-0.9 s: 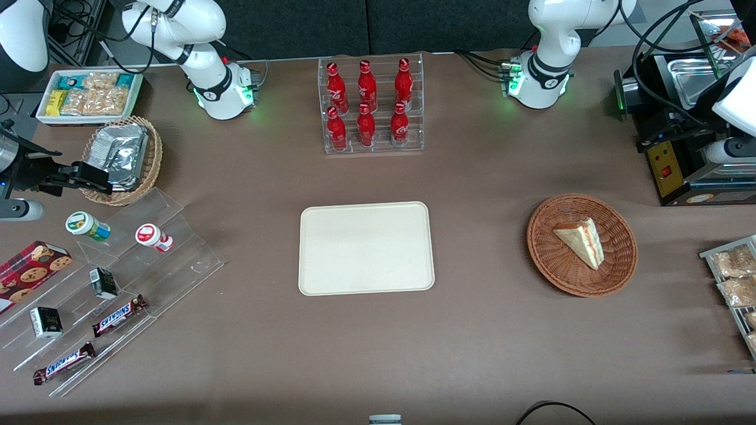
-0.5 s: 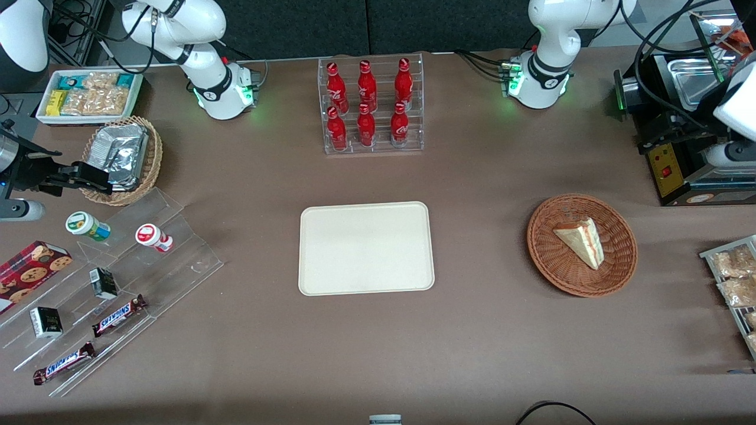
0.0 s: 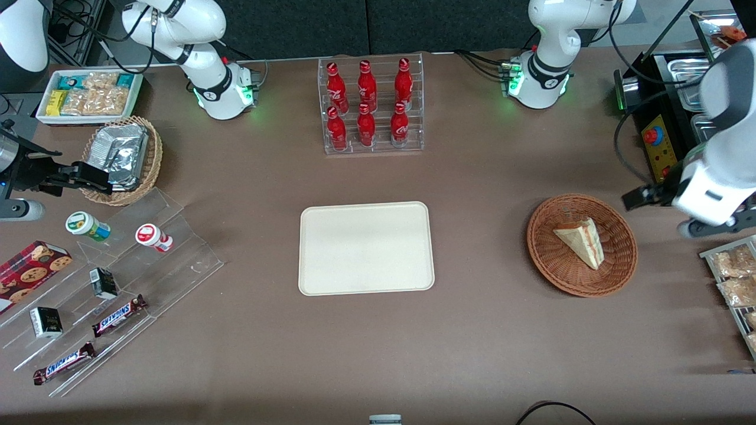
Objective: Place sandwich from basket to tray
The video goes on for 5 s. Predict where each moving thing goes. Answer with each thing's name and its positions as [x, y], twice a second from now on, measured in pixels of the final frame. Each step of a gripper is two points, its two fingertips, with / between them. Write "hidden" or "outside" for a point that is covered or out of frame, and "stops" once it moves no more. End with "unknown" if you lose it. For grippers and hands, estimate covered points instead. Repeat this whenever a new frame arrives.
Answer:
triangular sandwich: [582, 241] [582, 241] [582, 241] [582, 241] [581, 239] [580, 238] [569, 226] [498, 223] [434, 229] [410, 235] [400, 239]
gripper: [630, 203]/[675, 194] [601, 235]/[630, 217] [587, 246]/[609, 224] [578, 244]/[599, 224] [572, 241]/[591, 223] [577, 233]/[582, 228] [568, 213]/[575, 209] [491, 200]/[499, 198] [426, 208]/[433, 207] [394, 222]/[402, 221] [390, 229]/[396, 228]

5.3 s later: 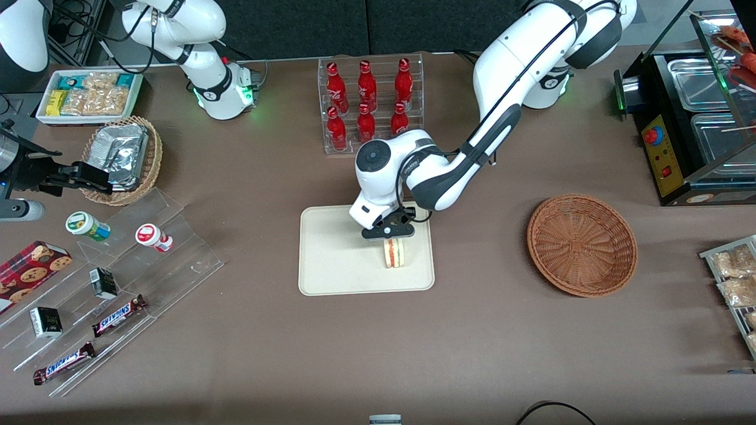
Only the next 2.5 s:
gripper: [390, 229]/[397, 228] [382, 232]/[403, 229] [394, 219]/[431, 208] [468, 205]/[508, 186] [553, 191]/[600, 177] [637, 152]/[688, 149]

